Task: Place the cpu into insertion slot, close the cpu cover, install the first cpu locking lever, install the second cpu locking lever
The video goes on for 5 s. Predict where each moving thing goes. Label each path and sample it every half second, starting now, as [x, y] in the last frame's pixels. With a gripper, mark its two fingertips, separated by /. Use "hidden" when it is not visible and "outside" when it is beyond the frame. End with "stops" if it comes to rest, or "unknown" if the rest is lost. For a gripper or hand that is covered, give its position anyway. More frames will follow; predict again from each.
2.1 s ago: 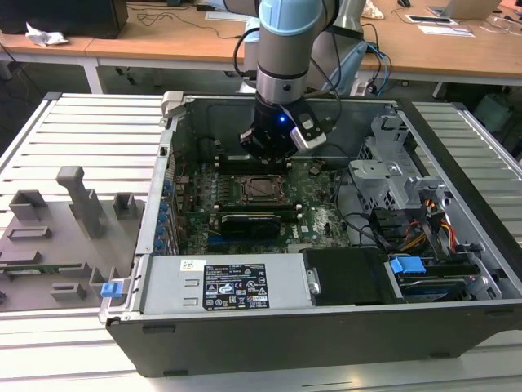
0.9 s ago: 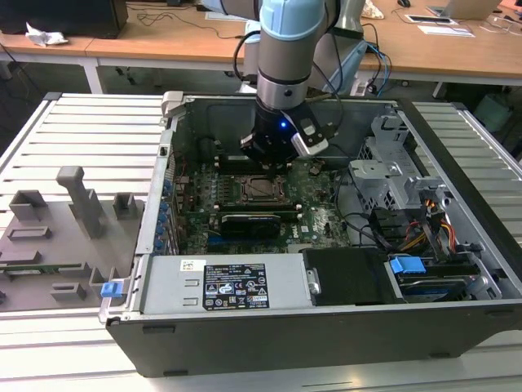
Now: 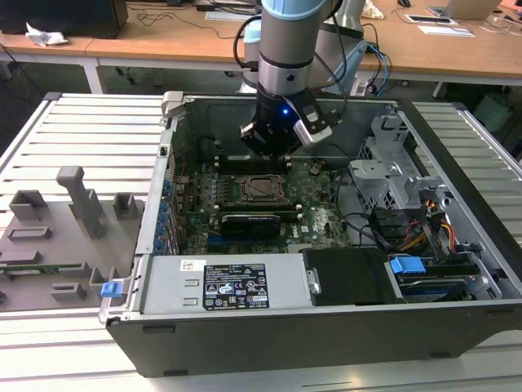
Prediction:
gripper: [272, 168]/[272, 168] [272, 170]/[272, 170] [273, 174]/[273, 174] [274, 168]/[274, 168] [274, 172]/[274, 172] [275, 175]/[275, 176] [275, 179]/[275, 179] [275, 183]/[275, 183] [275, 186]/[275, 186] [272, 189]/[272, 189] [268, 190]/[267, 190]

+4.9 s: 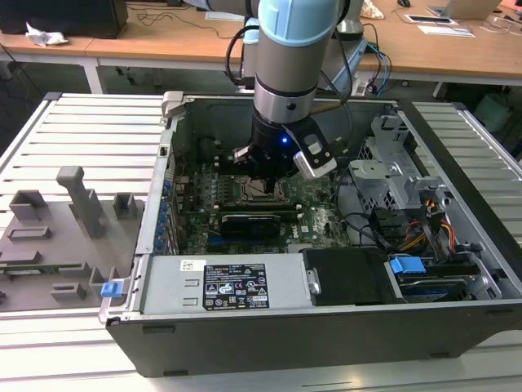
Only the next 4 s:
gripper: [269, 190]/[269, 190] [259, 191]/[259, 191] [253, 195]/[252, 195] [249, 198]/[249, 198] [244, 201]/[244, 201] [243, 203]/[242, 203] stops

